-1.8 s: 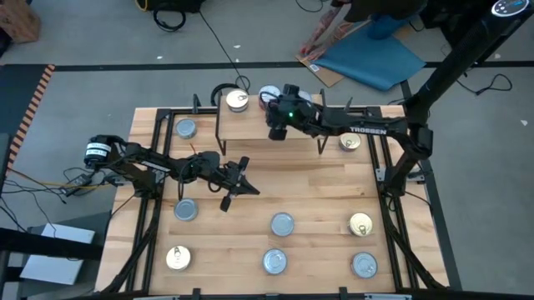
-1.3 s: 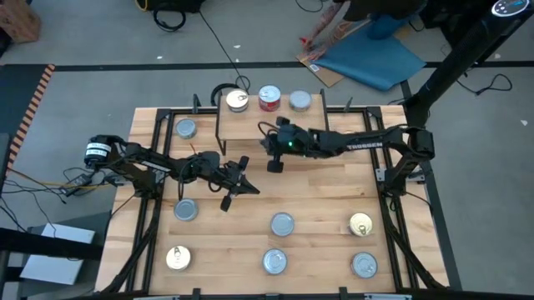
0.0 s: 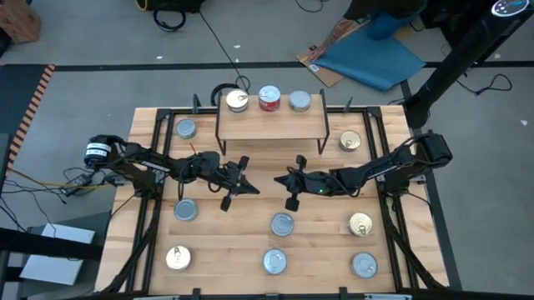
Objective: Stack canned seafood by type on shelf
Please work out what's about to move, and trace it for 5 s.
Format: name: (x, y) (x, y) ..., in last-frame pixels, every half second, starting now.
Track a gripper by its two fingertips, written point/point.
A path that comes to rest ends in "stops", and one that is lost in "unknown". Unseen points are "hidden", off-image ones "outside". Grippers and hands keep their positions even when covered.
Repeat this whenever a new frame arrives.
robot's left gripper: (259, 193)/(259, 193) (259, 193)/(259, 193) (259, 193)/(259, 193) (259, 193)/(259, 193) (258, 195)/(258, 195) (256, 199)/(256, 199) (248, 209)/(248, 209) (235, 219)/(235, 220) (219, 236)/(219, 236) (199, 245)/(199, 245) (189, 246)/(188, 250)
robot's right gripper: (275, 180)/(275, 180) (277, 181)/(277, 181) (277, 185)/(277, 184) (277, 189)/(277, 188) (282, 196)/(282, 195) (285, 202)/(285, 201) (286, 206)/(286, 206) (287, 207)/(287, 207) (287, 208)/(287, 207) (291, 209)/(291, 208) (294, 215)/(293, 213)

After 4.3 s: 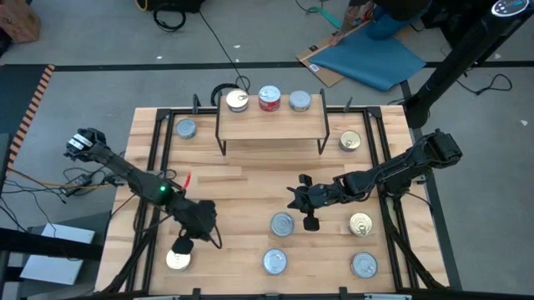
blue-labelled can with gold pull-tab lid: (179, 258) (179, 258) (179, 258) (179, 259) (180, 262) (194, 250) (202, 245) (204, 242) (216, 229) (221, 222) (225, 219)
robot's left gripper: (208, 241)/(208, 241) (189, 249)/(189, 250) (190, 247)/(188, 251) (188, 249)/(186, 253) (185, 252)/(185, 252) (200, 236)/(200, 236) (207, 232)/(207, 232) (208, 238)/(208, 238) (224, 219)/(224, 219) (232, 215)/(232, 215) (225, 221)/(225, 221)

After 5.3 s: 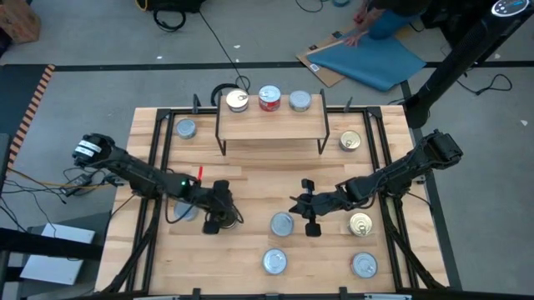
blue-labelled can with gold pull-tab lid: (228, 217) (228, 217) (228, 217) (228, 217) (225, 215) (223, 212) (221, 212) (220, 211) (223, 209) (227, 207) (231, 206)
robot's left gripper: (232, 214)/(232, 214) (237, 204)/(237, 204) (229, 202)/(229, 202) (225, 201)/(225, 201) (223, 201)/(223, 201) (223, 200)/(223, 200) (222, 202)/(222, 202) (222, 206)/(222, 206) (222, 204)/(222, 204) (223, 198)/(223, 199) (223, 196)/(223, 197)
robot's right gripper: (289, 211)/(289, 210) (283, 205)/(283, 204) (262, 214)/(261, 212) (239, 222)/(238, 218) (231, 233)/(230, 232) (222, 218)/(222, 218) (221, 215)/(221, 214) (218, 206)/(218, 206) (219, 208)/(219, 206) (224, 203)/(224, 197) (246, 204)/(247, 196)

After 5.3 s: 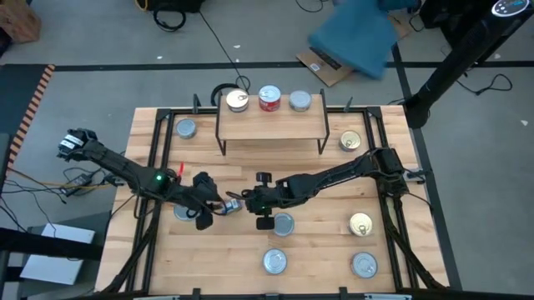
blue-labelled can with gold pull-tab lid: (231, 207) (229, 208) (228, 209) (228, 207) (228, 206) (229, 206) (229, 186) (232, 134) (236, 102) stops
robot's left gripper: (222, 201)/(223, 207) (225, 198)/(228, 215) (228, 196)/(227, 216) (231, 195)/(226, 213) (231, 195)/(225, 213) (230, 199)/(226, 211) (231, 185)/(228, 196) (229, 130)/(231, 141) (233, 92)/(235, 103) stops
robot's right gripper: (251, 206)/(251, 198) (252, 208)/(252, 200) (252, 208)/(252, 200) (251, 209)/(251, 200) (250, 209)/(250, 200) (251, 210)/(251, 202) (259, 204)/(259, 195) (265, 201)/(266, 192) stops

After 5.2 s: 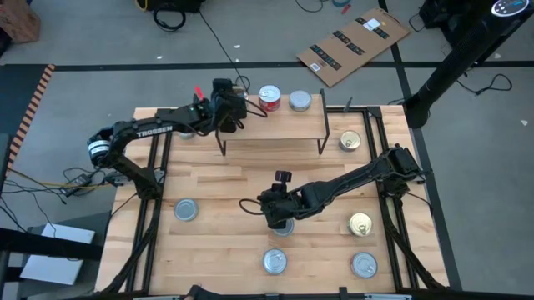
robot's left gripper: (233, 91)/(234, 103) (234, 92)/(236, 105) (238, 91)/(240, 104) (234, 90)/(236, 104) (235, 88)/(237, 103) (241, 96)/(244, 106) (269, 107)/(269, 108) (279, 117)/(279, 117) (274, 156)/(274, 156) (262, 183)/(262, 183) (223, 203)/(223, 203)
robot's right gripper: (267, 199)/(268, 191) (267, 200)/(268, 192) (267, 202)/(268, 194) (267, 203)/(268, 195) (267, 203)/(268, 195) (271, 203)/(272, 196) (276, 200)/(276, 200) (281, 200)/(281, 200) (286, 204)/(286, 203) (286, 203)/(286, 203) (284, 197)/(284, 197)

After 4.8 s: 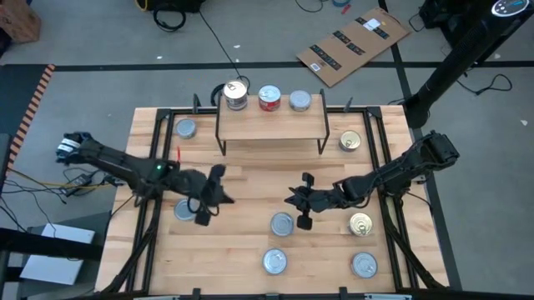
robot's left gripper: (235, 202)/(235, 202) (211, 166)/(211, 166) (195, 139)/(195, 139) (189, 136)/(189, 136) (181, 131)/(181, 131) (185, 132)/(185, 132) (180, 142)/(180, 142) (181, 153)/(181, 153) (187, 163)/(187, 163) (183, 152)/(183, 152) (181, 157)/(181, 157)

